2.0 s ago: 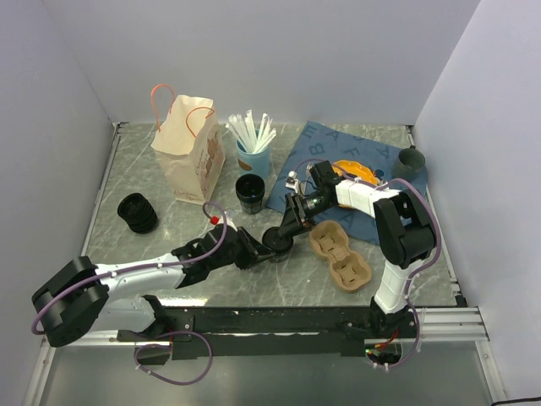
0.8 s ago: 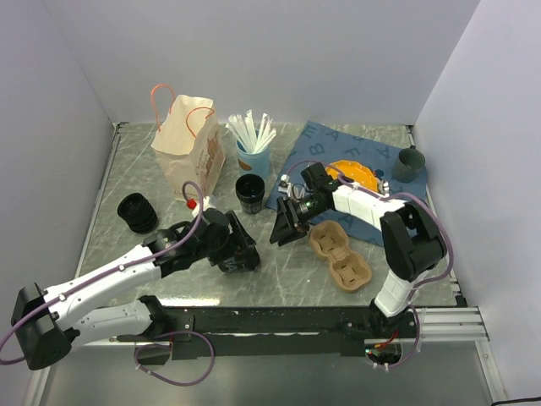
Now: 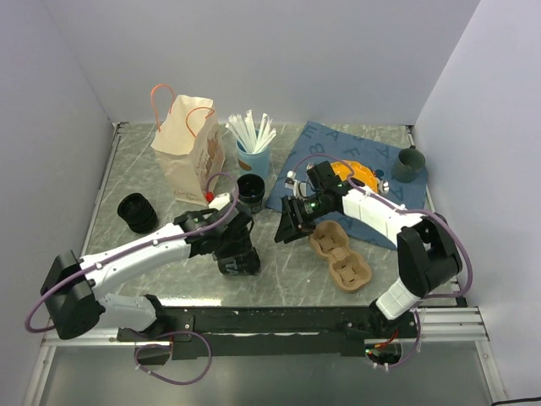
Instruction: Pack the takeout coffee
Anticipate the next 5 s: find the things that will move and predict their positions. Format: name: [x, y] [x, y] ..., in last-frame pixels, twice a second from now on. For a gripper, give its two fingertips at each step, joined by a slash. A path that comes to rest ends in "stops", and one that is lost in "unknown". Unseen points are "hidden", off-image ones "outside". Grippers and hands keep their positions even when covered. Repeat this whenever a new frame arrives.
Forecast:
black lidded coffee cup: [239, 261] [242, 258] [241, 257] [236, 256] [235, 256] [235, 258] [234, 260] [232, 268] [229, 277] [228, 280] [227, 282]
robot's left gripper: [230, 253]/[249, 248] [238, 250]/[252, 247] [248, 244]/[250, 244] [241, 243]/[241, 243] [233, 237]/[247, 232] [242, 242]/[258, 242] [241, 244]/[255, 247] [240, 251]/[249, 253] [237, 243]/[251, 245] [208, 237]/[223, 235] [202, 273]/[215, 270]
robot's right gripper: [275, 240]/[283, 241] [279, 246]/[288, 246] [279, 246]/[288, 247] [277, 247]/[285, 248] [278, 244]/[286, 244] [281, 245]/[290, 245] [283, 244]/[292, 244] [283, 244]/[292, 244] [278, 255]/[287, 254] [260, 290]/[265, 280] [249, 304]/[251, 289]

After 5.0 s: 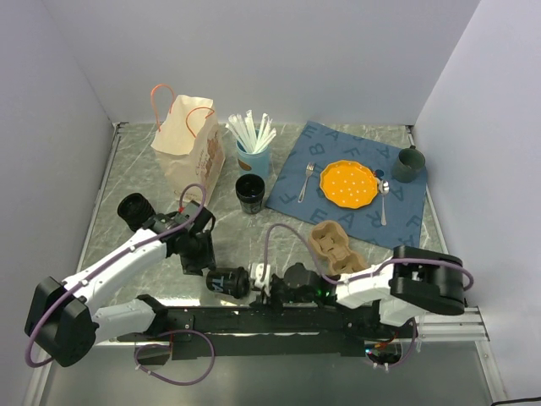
black lidded coffee cup: [227, 282] [224, 279] [223, 268] [238, 265] [250, 290] [249, 297] [238, 295] [230, 294] [224, 295] stops
robot's left gripper: [202, 273]/[215, 270] [203, 272]/[216, 269] [210, 256]/[224, 254] [217, 206]/[239, 202] [211, 222]/[232, 219] [210, 251]/[230, 247] [207, 263]/[227, 258] [207, 274]/[225, 267] [207, 276]/[224, 270] [207, 276]/[223, 270] [200, 276]/[216, 270]
robot's right gripper: [249, 304]/[251, 289] [238, 297]/[240, 285] [236, 285]/[236, 285] [238, 269]/[238, 269] [270, 275]/[273, 269] [264, 289]/[276, 272] [252, 291]/[257, 273] [243, 283]/[247, 265] [236, 283]/[239, 266] [223, 284]/[224, 268] [221, 285]/[222, 273]

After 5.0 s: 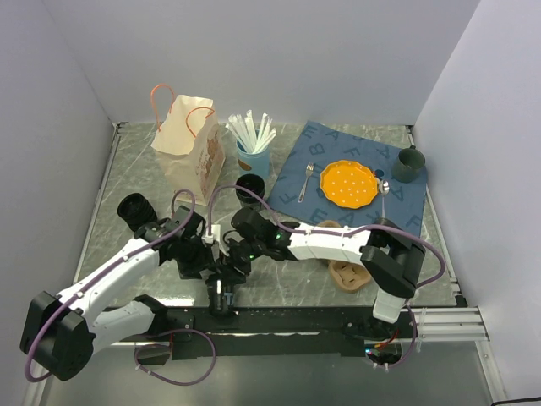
black lidded coffee cup: [221, 295] [203, 298] [205, 297] [205, 296] [205, 296] [205, 296] [205, 295] [217, 282] [222, 260] [222, 248] [221, 246]
robot's left gripper: [201, 276]/[216, 270] [191, 271]/[208, 264] [184, 271]/[201, 263] [185, 278]/[201, 270] [185, 276]/[202, 269] [165, 241]/[182, 230] [165, 241]/[181, 230] [176, 243]/[190, 233] [199, 234]/[211, 223] [201, 244]/[211, 235] [195, 246]/[206, 236]
robot's right gripper: [221, 285]/[222, 272] [220, 282]/[220, 281] [220, 292]/[220, 275] [217, 286]/[219, 273] [207, 296]/[227, 283] [197, 305]/[225, 300] [196, 300]/[219, 295] [212, 291]/[228, 281] [227, 269]/[238, 254] [224, 259]/[234, 242] [225, 257]/[234, 241]

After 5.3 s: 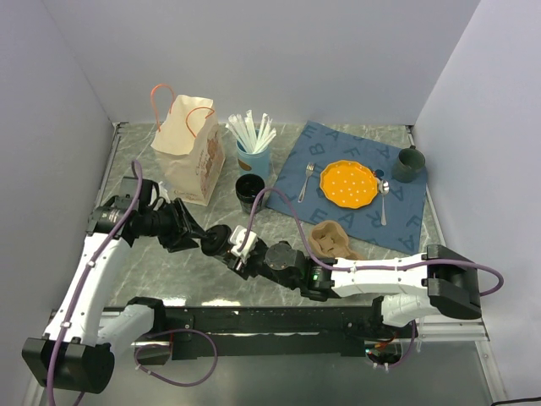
black lidded coffee cup: [221, 245] [224, 248] [225, 249] [227, 245] [229, 239] [235, 248] [240, 258] [242, 262] [245, 265] stops
robot's left gripper: [198, 244]/[207, 236] [204, 244]/[208, 240] [205, 245]/[209, 242] [207, 239]/[207, 239] [210, 231]/[210, 231] [221, 242]/[221, 242] [229, 252]/[230, 252] [227, 260]/[236, 258] [223, 266]/[237, 261] stops
robot's right gripper: [225, 257]/[234, 241] [225, 262]/[235, 243] [225, 266]/[237, 242] [239, 283]/[251, 252] [250, 267]/[270, 243] [268, 246]/[286, 238] [272, 241]/[288, 237] [275, 242]/[291, 238] [268, 257]/[278, 255] [261, 261]/[268, 261] [258, 260]/[263, 261]

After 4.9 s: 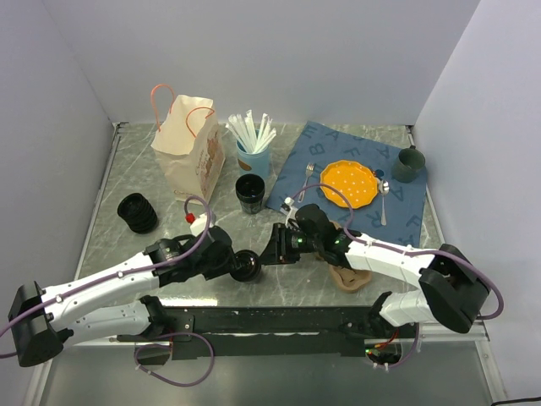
black lidded coffee cup: [245, 266] [247, 266] [247, 265] [246, 266] [244, 265] [247, 266] [245, 267] [245, 267] [246, 267] [247, 265] [255, 257]
robot's left gripper: [226, 269]/[239, 264] [228, 267]/[242, 262] [230, 266]/[243, 262] [231, 267]/[243, 262] [230, 269]/[241, 263] [230, 270]/[243, 263] [225, 256]/[245, 245] [175, 249]/[197, 228] [170, 255]/[193, 235] stops
robot's right gripper: [258, 261]/[264, 262] [259, 261]/[263, 262] [259, 261]/[263, 262] [259, 263]/[260, 263] [257, 262]/[258, 263] [259, 265]/[264, 265] [264, 248]/[274, 245] [242, 256]/[261, 238] [239, 272]/[256, 249] [235, 271]/[252, 249] [243, 261]/[260, 244]

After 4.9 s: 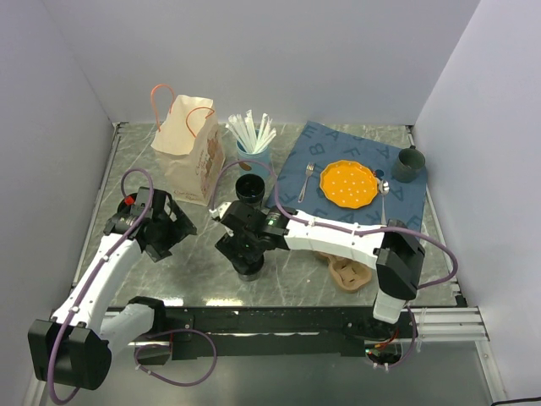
black lidded coffee cup: [248, 264] [276, 239] [287, 228] stops
paper bag with orange handles: [190, 151] [190, 151] [190, 151] [190, 151] [190, 151] [189, 149] [178, 142] [191, 151] [239, 242] [229, 242] [218, 239]
robot's left gripper: [170, 252]/[194, 233] [170, 250]/[193, 231] [167, 250]/[189, 229] [158, 186]/[174, 160] [169, 159]/[176, 138] [173, 157]/[175, 153] [165, 126]/[165, 126] [157, 144]/[157, 144] [196, 234]/[197, 233] [178, 212]/[180, 211] [174, 205]/[174, 205]
robot's right gripper: [239, 266]/[255, 247] [272, 234]/[292, 222] [277, 226]/[301, 214] [280, 206]/[306, 193] [297, 220]/[323, 205] [301, 223]/[327, 207] [304, 217]/[331, 201] [310, 213]/[337, 196] [318, 208]/[347, 193] [320, 207]/[350, 198] [322, 215]/[352, 206]

